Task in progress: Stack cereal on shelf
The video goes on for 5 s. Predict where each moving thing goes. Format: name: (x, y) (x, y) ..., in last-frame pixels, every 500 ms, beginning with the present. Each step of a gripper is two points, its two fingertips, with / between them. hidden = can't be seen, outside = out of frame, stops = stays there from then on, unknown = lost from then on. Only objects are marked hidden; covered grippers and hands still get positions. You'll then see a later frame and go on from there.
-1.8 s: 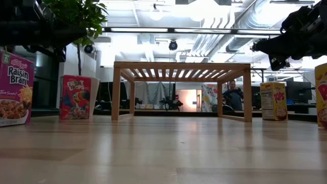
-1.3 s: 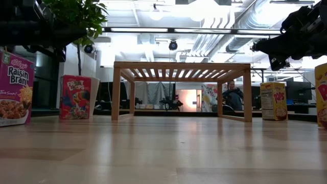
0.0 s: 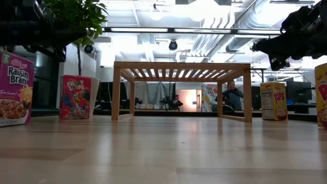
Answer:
robot's left gripper: (87, 26)/(87, 26) (87, 26)/(87, 26) (87, 26)/(87, 26) (87, 26)/(87, 26) (87, 26)/(87, 26) (87, 26)/(87, 26) (87, 26)/(87, 26) (87, 26)/(87, 26) (87, 26)/(87, 26) (87, 24)/(87, 24) (91, 34)/(91, 30)

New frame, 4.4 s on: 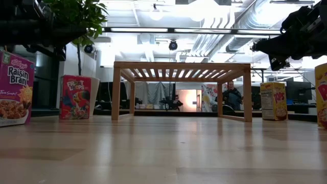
red Froot Loops cereal box: (75, 97) (75, 97) (75, 97) (75, 97) (75, 97) (74, 97) (74, 97) (74, 97) (75, 86) (75, 72) (106, 32)
robot's left gripper: (87, 24)/(87, 24) (91, 27)/(91, 24) (72, 53)/(78, 49) (72, 68)/(80, 68) (74, 73)/(81, 72) (80, 68)/(87, 66) (74, 72)/(83, 69) (69, 78)/(77, 76) (68, 83)/(75, 81) (69, 65)/(72, 62) (99, 15)/(101, 10)

